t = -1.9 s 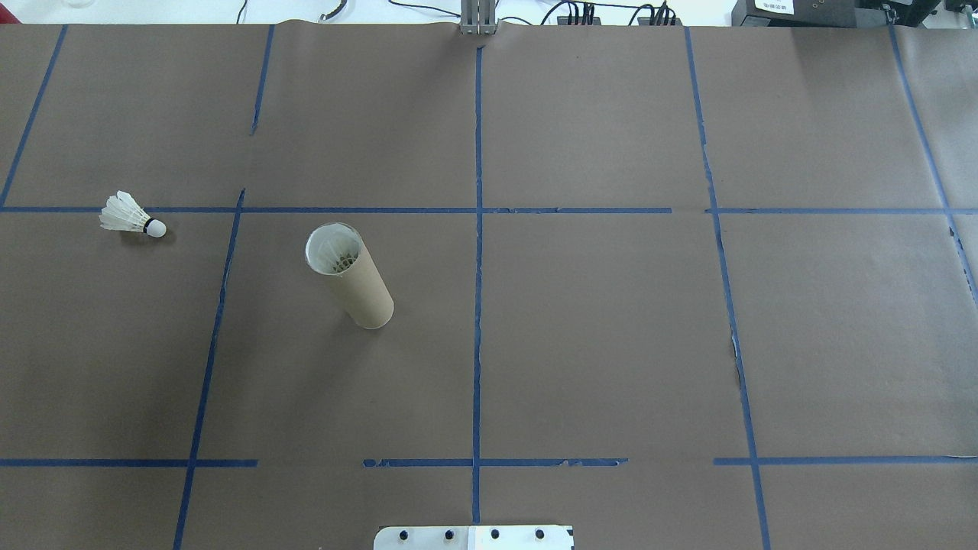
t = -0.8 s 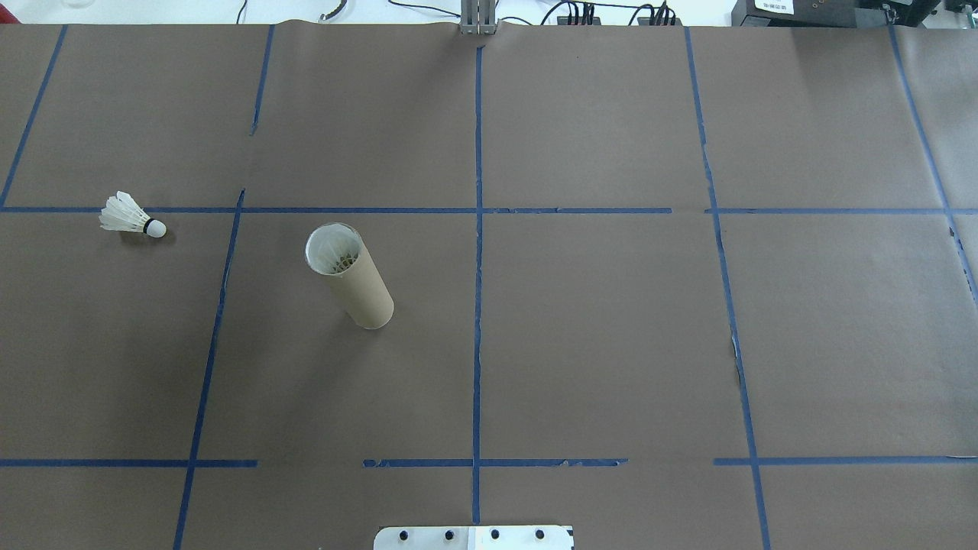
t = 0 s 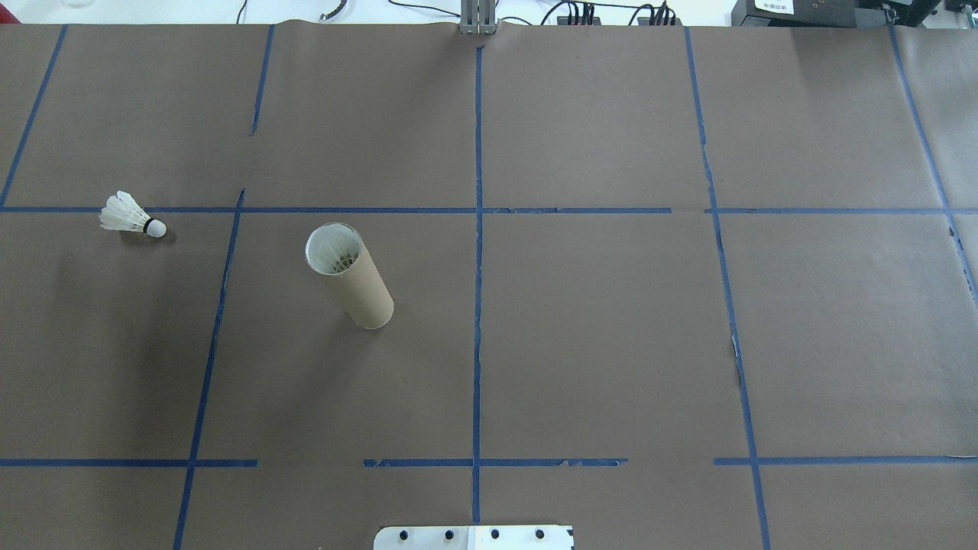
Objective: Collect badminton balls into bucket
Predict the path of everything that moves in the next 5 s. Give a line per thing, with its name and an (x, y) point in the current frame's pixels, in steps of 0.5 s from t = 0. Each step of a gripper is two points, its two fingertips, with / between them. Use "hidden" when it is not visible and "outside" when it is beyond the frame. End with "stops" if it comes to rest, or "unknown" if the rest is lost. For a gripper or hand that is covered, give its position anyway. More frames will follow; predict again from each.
white feather shuttlecock: (130, 217) (130, 217) (130, 217) (130, 217) (130, 217) (130, 217) (130, 217) (131, 217) (136, 211) (158, 192) (185, 173)
black gripper: outside (11, 157)/(3, 156) (79, 178)/(62, 175) (112, 195)/(96, 190) (111, 212)/(96, 208) (118, 218)/(104, 213) (131, 221)/(117, 215) (133, 220)/(123, 215) (138, 213)/(128, 208) (160, 189)/(149, 185) (188, 165)/(177, 162)

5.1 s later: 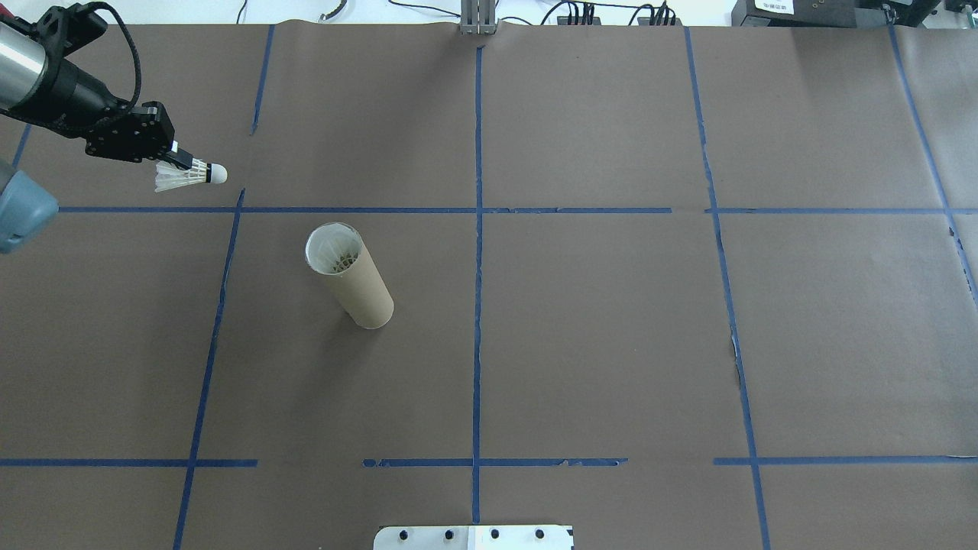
white feather shuttlecock: (188, 171) (200, 152) (221, 181) (252, 223) hidden hidden hidden hidden hidden (333, 249) (333, 249)
black gripper: (191, 162)/(180, 159) (213, 140)/(200, 138) (248, 169)/(229, 165) (285, 219)/(266, 215) (329, 226)/(309, 222) (346, 219)/(327, 216) (353, 217)/(335, 214) (360, 220)/(320, 215) (382, 199)/(296, 193) (330, 162)/(240, 154) (165, 77)/(72, 63)

